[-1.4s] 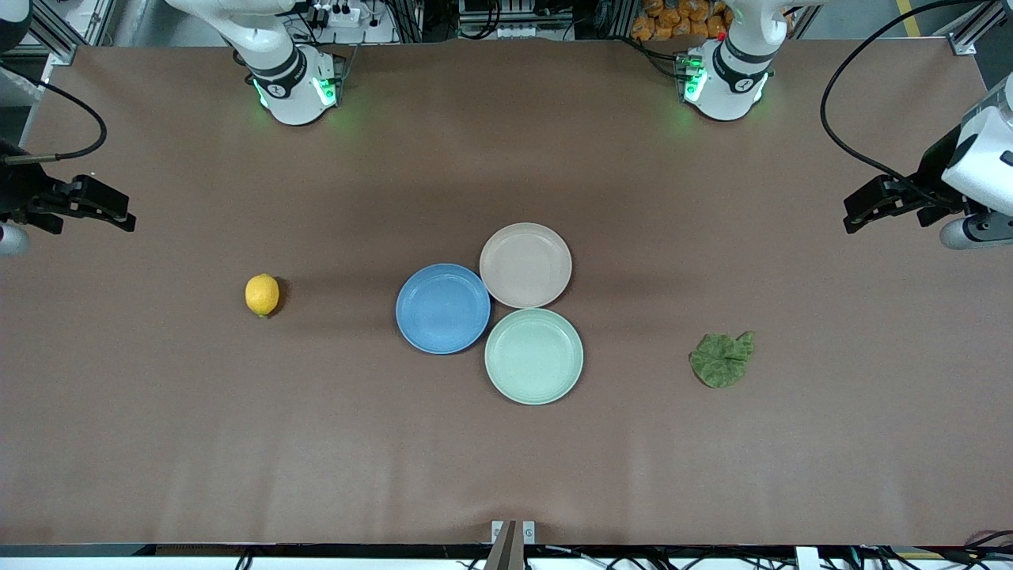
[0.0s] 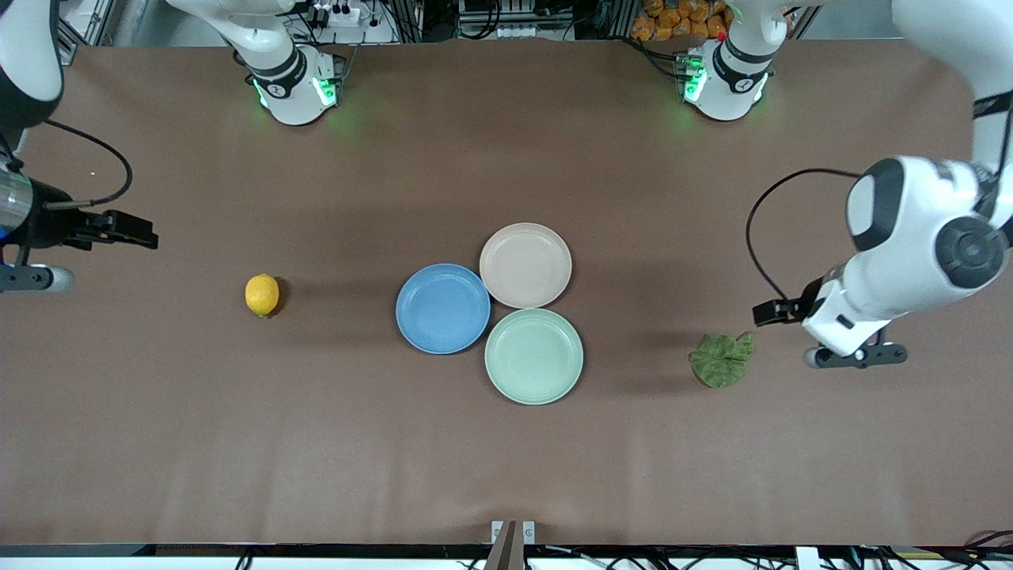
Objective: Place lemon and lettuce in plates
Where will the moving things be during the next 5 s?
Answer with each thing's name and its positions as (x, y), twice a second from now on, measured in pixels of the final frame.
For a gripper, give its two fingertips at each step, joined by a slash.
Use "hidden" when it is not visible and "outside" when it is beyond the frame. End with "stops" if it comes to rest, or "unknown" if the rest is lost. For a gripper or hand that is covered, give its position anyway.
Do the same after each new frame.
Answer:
yellow lemon: (263, 295) (263, 295) (263, 295) (263, 295) (263, 295) (264, 295) (312, 296) (362, 298) (410, 299) (422, 303) (420, 305)
green lettuce leaf: (722, 359) (722, 361) (721, 363) (719, 363) (722, 361) (713, 376) (661, 352) (607, 326) (555, 300) (540, 290) (541, 288)
robot's left gripper: (759, 323)/(809, 319) (721, 343)/(764, 340) (711, 344)/(752, 342) (720, 347)/(752, 346) (732, 348)/(734, 348) (724, 358)/(725, 358) (672, 334)/(673, 334) (615, 306)/(616, 305) (556, 273)/(556, 273) (542, 266)/(543, 266) (526, 281)/(544, 272)
robot's right gripper: (95, 245)/(155, 243) (158, 293)/(207, 294) (199, 305)/(242, 304) (222, 307)/(262, 306) (235, 303)/(273, 302) (247, 298)/(280, 297) (249, 300)/(274, 299) (306, 308)/(333, 306) (402, 302)/(428, 303) (411, 306)/(438, 307) (370, 320)/(411, 324)

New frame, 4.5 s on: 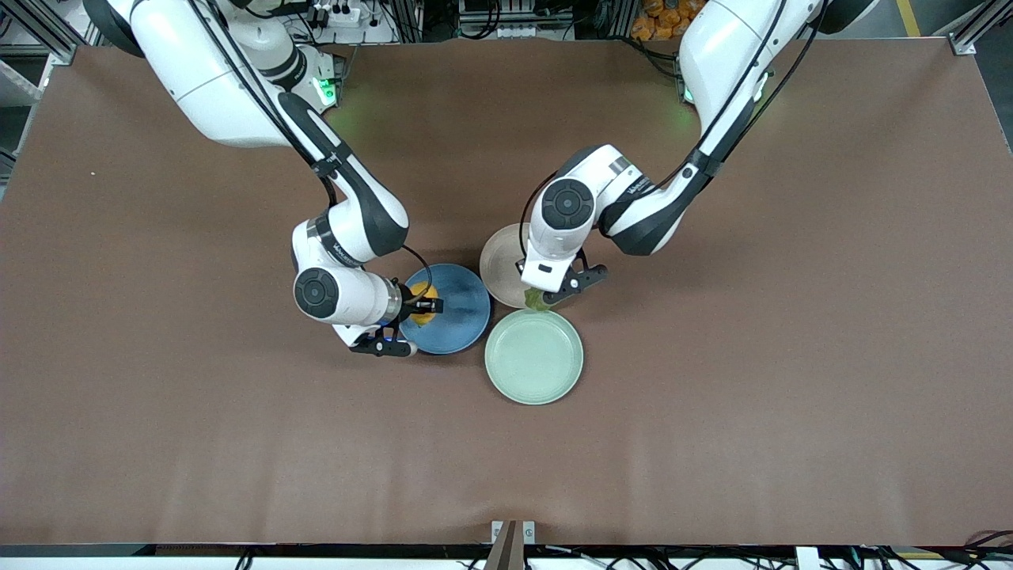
robot's left gripper: (543, 267)/(544, 266) (528, 279)/(544, 271) (533, 305)/(572, 282) (598, 314)/(643, 292) (713, 303)/(768, 288) (804, 269)/(866, 259) (825, 237)/(888, 228) (843, 234)/(908, 226) (844, 225)/(911, 219) (847, 220)/(915, 216) (843, 212)/(910, 209)
robot's right gripper: (412, 305)/(437, 307) (378, 318)/(418, 322) (237, 337)/(285, 338) (90, 310)/(148, 310) (49, 225)/(115, 223) (83, 221)/(147, 217) (64, 241)/(132, 239) (48, 238)/(118, 237) stops

